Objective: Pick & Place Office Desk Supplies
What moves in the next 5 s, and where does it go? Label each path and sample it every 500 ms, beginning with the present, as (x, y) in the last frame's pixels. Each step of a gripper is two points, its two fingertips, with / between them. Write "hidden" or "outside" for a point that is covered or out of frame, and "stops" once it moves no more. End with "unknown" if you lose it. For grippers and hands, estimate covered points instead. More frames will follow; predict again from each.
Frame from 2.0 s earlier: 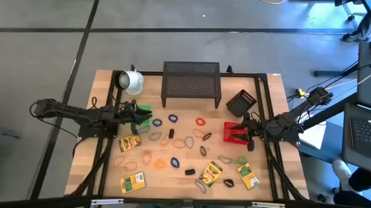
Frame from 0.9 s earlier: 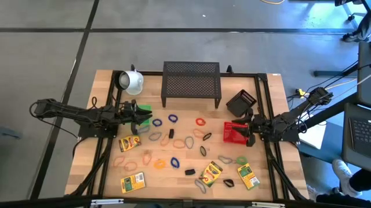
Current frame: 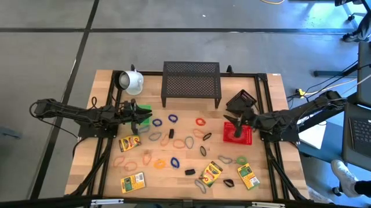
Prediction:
robot's right gripper: (223, 115)/(225, 110) (210, 135)/(210, 129) (207, 137)/(206, 131) (209, 139)/(207, 133) (208, 137)/(208, 135) (208, 129)/(208, 129) (202, 117)/(201, 116) (209, 105)/(209, 104) (222, 96)/(223, 95) (239, 91)/(239, 90) (235, 104)/(236, 103)

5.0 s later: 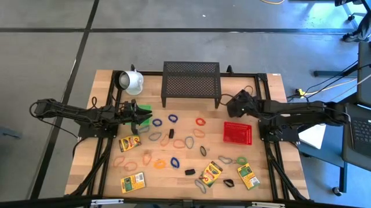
robot's right gripper: (235, 104)/(236, 103) (235, 105)/(236, 105) (233, 106)/(238, 104) (232, 101)/(237, 98) (211, 114)/(214, 109) (207, 140)/(205, 132) (202, 147)/(199, 140) (201, 149)/(199, 142) (202, 150)/(201, 145) (201, 147)/(200, 146) (197, 121)/(197, 120)

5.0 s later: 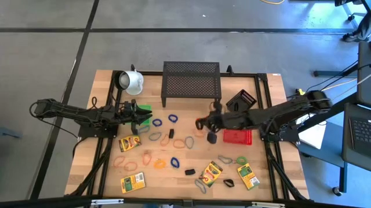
robot's right gripper: (197, 121)/(197, 120) (201, 103)/(202, 102) (220, 88)/(221, 88) (240, 92)/(240, 92) (247, 99)/(248, 99) (246, 102)/(247, 102) (243, 102)/(248, 102) (236, 98)/(242, 97) (221, 102)/(226, 99) (204, 131)/(207, 126) (211, 156)/(212, 151)

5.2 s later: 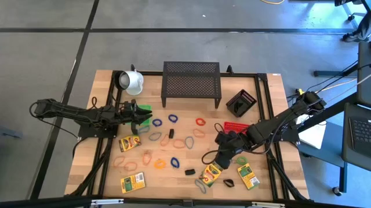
pink hair tie: (199, 133) (199, 133) (199, 133) hidden hidden hidden hidden hidden hidden (182, 124) (203, 112)
robot's right gripper: (217, 156)/(219, 152) (207, 156)/(207, 150) (199, 160)/(198, 154) (198, 139)/(199, 133) (199, 140)/(199, 134) (199, 138)/(199, 133) (200, 140)/(201, 134) (201, 139)/(201, 139) (191, 131)/(191, 131) (177, 129)/(177, 129) (194, 119)/(194, 119)

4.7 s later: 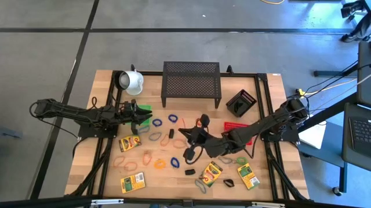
pink hair tie: (184, 124) (216, 105) hidden hidden hidden hidden hidden hidden (245, 106) stops
robot's right gripper: (179, 129)/(179, 129) (213, 108)/(213, 107) (238, 102)/(239, 102) (244, 105)/(245, 105) (238, 103)/(239, 103) (235, 103)/(243, 102) (234, 109)/(242, 107) (216, 124)/(221, 121) (214, 159)/(218, 153) (219, 168)/(220, 161) (217, 162)/(218, 155)

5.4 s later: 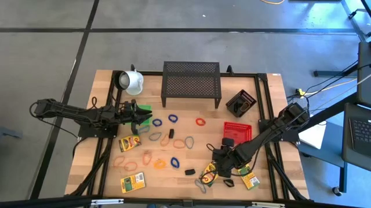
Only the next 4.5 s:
robot's right gripper: (219, 162)/(220, 154) (220, 160)/(221, 154) (221, 157)/(221, 157) (215, 150)/(215, 150) (194, 133)/(194, 133) (191, 112)/(192, 111) (207, 106)/(207, 106) (229, 103)/(229, 103) (246, 101)/(247, 101) (238, 97)/(238, 97)

